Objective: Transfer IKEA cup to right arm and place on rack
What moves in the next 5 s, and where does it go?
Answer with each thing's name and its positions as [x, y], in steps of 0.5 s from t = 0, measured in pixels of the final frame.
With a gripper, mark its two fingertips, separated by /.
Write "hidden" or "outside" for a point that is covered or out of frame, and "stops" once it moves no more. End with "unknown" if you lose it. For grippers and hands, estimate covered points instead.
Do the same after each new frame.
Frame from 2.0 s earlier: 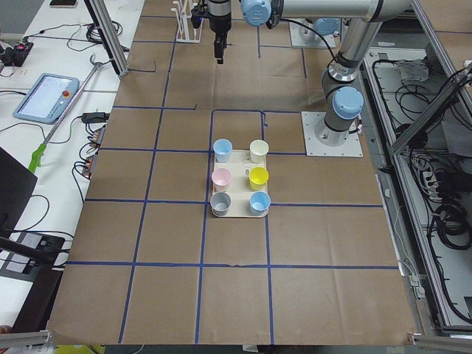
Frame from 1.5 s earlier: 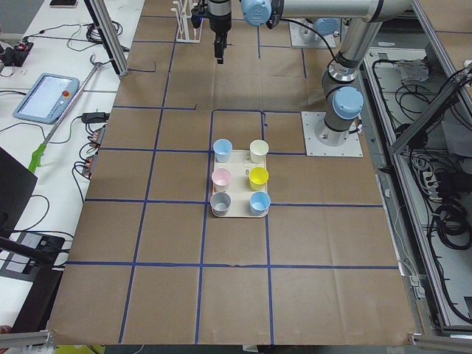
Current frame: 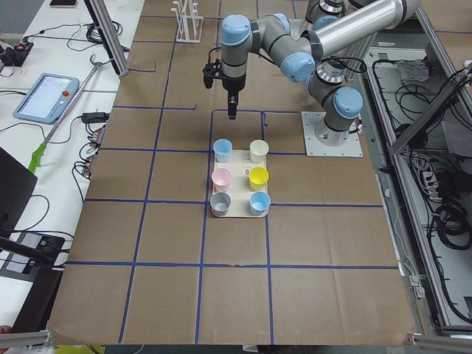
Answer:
light blue cup: [222, 150] [222, 150] [222, 150] [222, 151] [223, 151] [224, 151] [221, 148] [214, 131] [204, 93] [193, 66] [181, 41]
robot's left gripper: [233, 117]/[234, 99] [228, 130]/[229, 113] [226, 144]/[227, 126] [226, 148]/[227, 131] [227, 150]/[228, 134] [226, 146]/[226, 140] [223, 141]/[223, 141] [216, 124]/[216, 124] [208, 86]/[208, 86] [195, 53]/[195, 53] [189, 35]/[189, 35]

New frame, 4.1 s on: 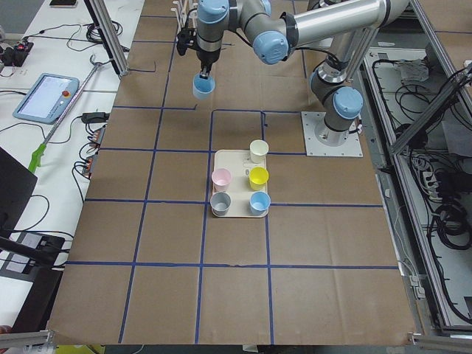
light blue cup: [203, 87] [191, 61] [182, 40] [188, 36] [187, 32] [186, 28] [190, 25] [199, 23] [201, 22] stops
robot's left gripper: [207, 81]/[207, 80] [192, 48]/[192, 47] [190, 35]/[190, 35] [200, 31]/[201, 31] [202, 30]/[202, 30] [194, 26]/[194, 26] [201, 22]/[201, 22] [209, 20]/[209, 20] [212, 19]/[212, 19] stops
robot's right gripper: outside outside outside outside/[204, 8] [202, 4]/[211, 20] [204, 9]/[213, 25] [204, 9]/[214, 25] [205, 10]/[214, 25] [203, 12]/[213, 27] [197, 11]/[207, 27] [195, 13]/[205, 29]

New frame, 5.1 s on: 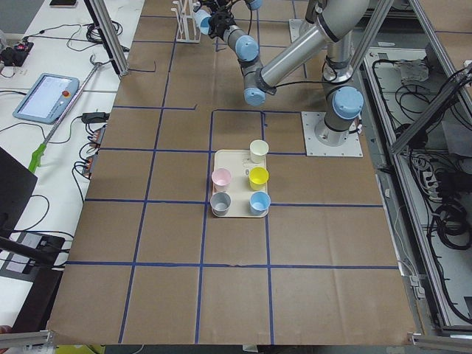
light blue cup: [204, 21] [204, 21] [204, 21] [204, 21] [202, 18] [195, 10] [190, 4] hidden hidden hidden [170, 2]
robot's left gripper: [213, 19]/[213, 18] [213, 18]/[213, 18] [213, 18]/[213, 18] [210, 19]/[214, 15] [207, 24]/[222, 9] [210, 37]/[223, 19] [198, 49]/[205, 28] [195, 66]/[196, 45] [210, 71]/[206, 53] [226, 66]/[222, 51] [231, 62]/[228, 48]
robot's right gripper: [195, 13]/[205, 29] [196, 15]/[205, 29] [196, 17]/[203, 28] [196, 16]/[203, 28] [196, 16]/[203, 27] [189, 7]/[195, 18] outside outside outside outside [165, 1]/outside

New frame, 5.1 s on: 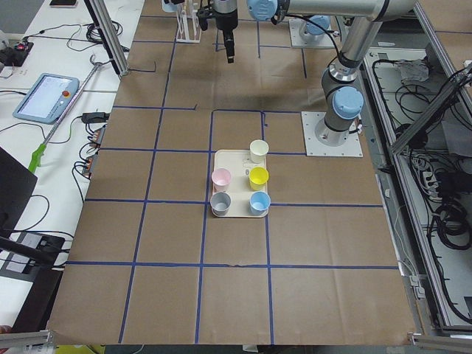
light blue cup: [170, 2] [171, 7] [173, 12] [174, 16] stops
cream cup: [259, 151] [259, 151] [259, 151] [259, 151] [259, 151] [259, 151] [258, 151] [258, 152] [256, 150] [242, 133] [229, 117]
robot's left gripper: [231, 65]/[229, 51] [246, 96]/[245, 79] [265, 115]/[264, 96] [264, 123]/[263, 106] [262, 137]/[261, 121] [259, 146]/[258, 130] [258, 151]/[258, 136] [258, 148]/[258, 143] [257, 143]/[257, 142] [248, 123]/[248, 123] [225, 103]/[225, 102]
robot's right gripper: [165, 3]/outside [166, 7]/outside [167, 6]/outside outside outside outside outside stops

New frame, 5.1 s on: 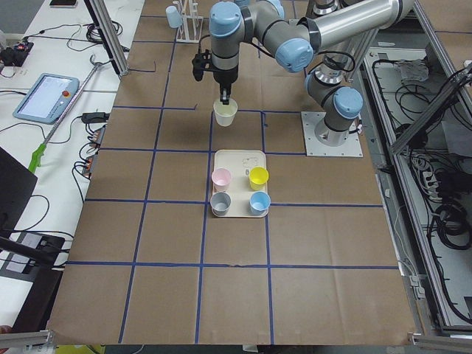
cream cup: [225, 112] [187, 79] [182, 67] [177, 55] [180, 42] [196, 31] [198, 29] [199, 26] stops
robot's left gripper: [216, 95]/[216, 95] [192, 74]/[192, 74] [185, 60]/[186, 59] [180, 52]/[180, 52] [186, 39]/[186, 39] [205, 27]/[206, 27] [210, 22]/[210, 22] stops
robot's right gripper: outside outside/[192, 6] outside/[192, 7] outside/[192, 7] outside/[192, 8] outside/[192, 8] outside/[193, 9] outside/[198, 17] [196, 7]/[204, 25] [195, 8]/[203, 26] [194, 10]/[202, 28]

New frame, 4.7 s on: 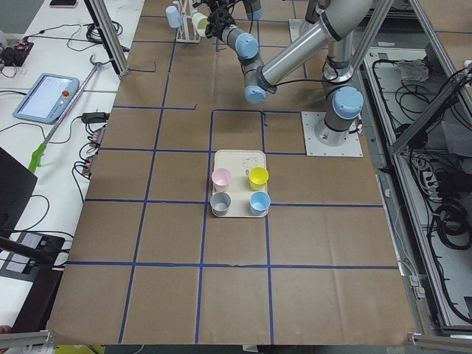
cream cup: [201, 24] [201, 24] [201, 24] [201, 24] [201, 24] [202, 23] [202, 22] [202, 22] [197, 16] [192, 9] hidden
robot's left gripper: [209, 21]/[210, 20] [209, 21]/[210, 20] [209, 20]/[210, 20] [209, 20]/[210, 20] [209, 20]/[210, 20] [209, 20]/[210, 19] [205, 23]/[211, 18] [202, 27]/[217, 13] [203, 36]/[217, 19] [190, 54]/[200, 34] [186, 68]/[187, 48]
robot's right gripper: [194, 8]/[202, 27] [194, 12]/[203, 30] [194, 14]/[203, 31] [192, 15]/[201, 32] [192, 17]/[201, 33] [192, 19]/[198, 31] [192, 19]/[198, 31] [192, 19]/[198, 30] [187, 13]/[193, 25] outside/[184, 9] outside

